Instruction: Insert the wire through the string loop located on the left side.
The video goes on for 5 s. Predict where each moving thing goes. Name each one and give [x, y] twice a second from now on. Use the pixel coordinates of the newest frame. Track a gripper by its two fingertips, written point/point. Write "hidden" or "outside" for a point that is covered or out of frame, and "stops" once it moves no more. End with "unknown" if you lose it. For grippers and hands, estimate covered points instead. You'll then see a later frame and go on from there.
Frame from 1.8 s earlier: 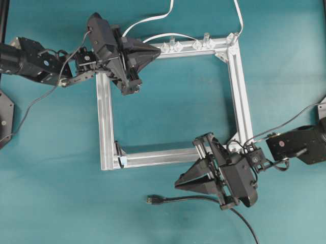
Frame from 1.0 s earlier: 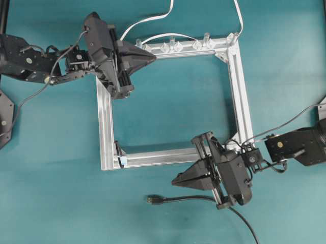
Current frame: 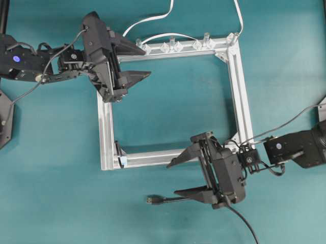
robot's left gripper: [143, 48]/[151, 77] [143, 49]/[151, 78] [143, 53]/[150, 82] [142, 59]/[148, 88] [141, 62]/[147, 91] [140, 68]/[145, 97] [140, 69]/[145, 98] [140, 70]/[145, 99] [140, 69]/[145, 99] [141, 73]/[145, 102] [141, 74]/[145, 103]
robot's right gripper: [179, 201]/[169, 167] [179, 204]/[173, 169] [174, 210]/[170, 175] [171, 216]/[167, 182] [168, 215]/[166, 182] [171, 214]/[168, 184] [172, 203]/[172, 200] [172, 203]/[171, 199] [170, 202]/[170, 198] stops

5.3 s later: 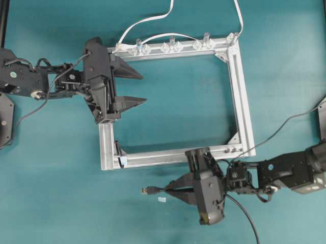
black USB cable: [204, 191] [207, 177] [212, 163] [212, 160] [212, 158] [212, 158] [212, 158] [212, 158] [212, 158] [212, 158] [209, 158]
robot's left gripper: [141, 74]/[145, 104] [141, 75]/[145, 105] [141, 75]/[145, 105] [141, 76]/[145, 105] [141, 76]/[145, 105] [125, 81]/[128, 111] [103, 91]/[104, 121] [97, 92]/[98, 122] stops
robot's right gripper: [167, 193]/[166, 189] [164, 179]/[163, 175] [166, 162]/[165, 158] [166, 158]/[165, 154] stops

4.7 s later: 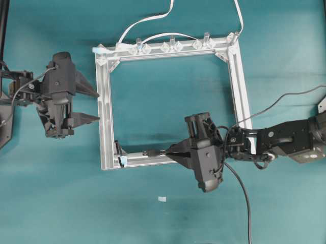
black USB cable: [212, 158] [207, 159] [199, 157] [191, 156] [183, 156] stops
robot's left gripper: [97, 92]/[98, 122] [97, 93]/[98, 123] [97, 95]/[98, 125] [97, 96]/[97, 126] [96, 97]/[96, 127] [96, 97]/[96, 127] [96, 99]/[96, 129] [96, 101]/[95, 131] [95, 125]/[90, 156] [93, 130]/[88, 160] [102, 132]/[98, 162]
robot's right gripper: [166, 157]/[166, 153] [159, 158]/[159, 154] [151, 157]/[150, 153] [140, 159]/[140, 155] [128, 156]/[128, 152] [126, 156]/[125, 152] stops

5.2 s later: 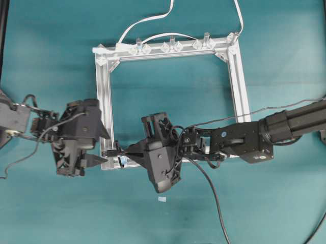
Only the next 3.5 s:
black USB cable: [181, 156] [181, 156] [181, 156] [181, 156] [179, 157] [177, 161] [179, 173] [181, 184]
robot's left gripper: [109, 135]/[105, 164] [112, 138]/[110, 163] [113, 147]/[112, 157] [113, 147]/[112, 157] [112, 146]/[111, 156] [97, 147]/[95, 157] [72, 147]/[71, 157] [71, 149]/[70, 159]
robot's right gripper: [125, 156]/[124, 153] [125, 156]/[124, 153] [125, 155]/[124, 152] [126, 157]/[125, 152] [128, 173]/[123, 137] stops

